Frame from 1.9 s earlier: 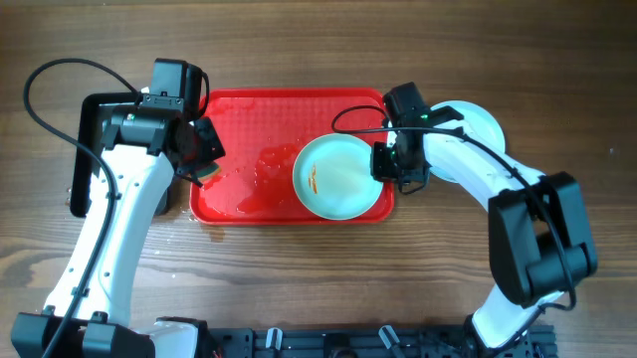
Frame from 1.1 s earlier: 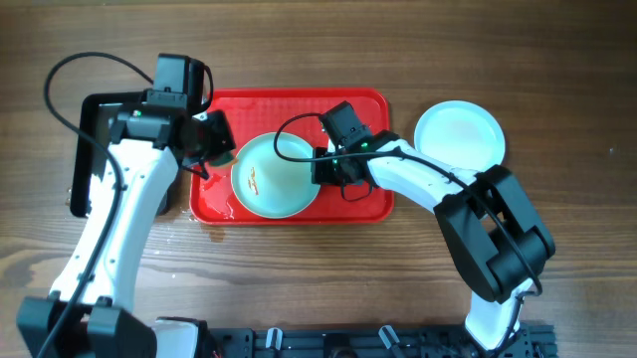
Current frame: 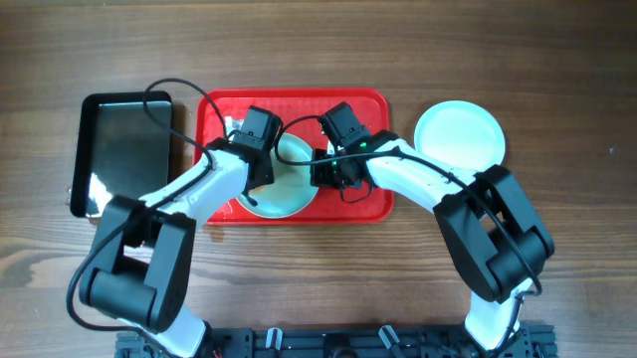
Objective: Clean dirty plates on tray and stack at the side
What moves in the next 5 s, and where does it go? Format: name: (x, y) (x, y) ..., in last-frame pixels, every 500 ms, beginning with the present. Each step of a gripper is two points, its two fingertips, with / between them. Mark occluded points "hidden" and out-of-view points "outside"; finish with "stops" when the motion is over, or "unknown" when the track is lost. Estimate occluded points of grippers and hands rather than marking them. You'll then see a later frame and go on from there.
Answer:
light teal plate: (276, 175) (274, 178) (275, 178) (272, 177) (304, 159) (333, 92) (327, 86) (334, 86) (385, 81) (466, 92) (462, 128)
green and orange sponge: (256, 181) hidden (277, 180) (244, 178) hidden (204, 163) stops
robot's left gripper: (243, 176)/(243, 176) (232, 146)/(232, 146) (273, 174)/(273, 174) (223, 181)/(223, 181) (192, 143)/(192, 143) (193, 152)/(193, 152) (199, 152)/(199, 152) (201, 152)/(201, 152) stops
robot's right gripper: (319, 179)/(319, 179) (318, 183)/(318, 183) (318, 182)/(318, 183) (311, 184)/(312, 184) (352, 145)/(352, 145) (374, 96)/(374, 96) (353, 81)/(354, 81) (364, 102)/(365, 102) (393, 106)/(394, 106) (517, 127)/(518, 127) (499, 144)/(507, 150)

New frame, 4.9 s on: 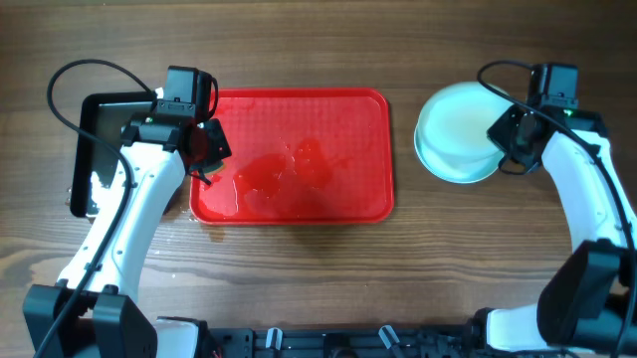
light teal plate: (464, 125) (457, 137) stops
green and orange sponge: (208, 165) (207, 159) (148, 157) (132, 177) (131, 173) (128, 170) stops
robot's left gripper: (206, 152)/(206, 152) (206, 145)/(206, 145) (138, 150)/(138, 149) (101, 176)/(134, 149) (113, 158)/(153, 123) (124, 183)/(165, 147) stops
robot's right gripper: (506, 142)/(508, 143) (420, 119)/(443, 139) (314, 169)/(351, 174) (311, 185)/(353, 184) (362, 189)/(411, 183) (410, 223)/(464, 220) (428, 178)/(480, 175) (445, 183)/(496, 176) (453, 184)/(507, 179) (459, 182)/(514, 180) (460, 182)/(514, 180)

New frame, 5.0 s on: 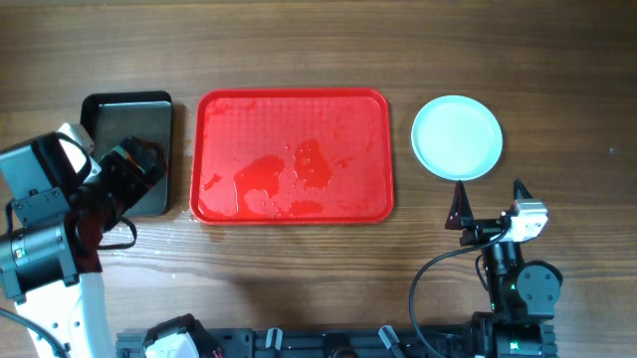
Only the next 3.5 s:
robot's left gripper: (125, 183)/(165, 148) (144, 187)/(190, 162) (171, 187)/(217, 182) (178, 186)/(224, 187) (170, 189)/(223, 193) (157, 190)/(212, 192) (147, 193)/(202, 190) (148, 192)/(203, 190)

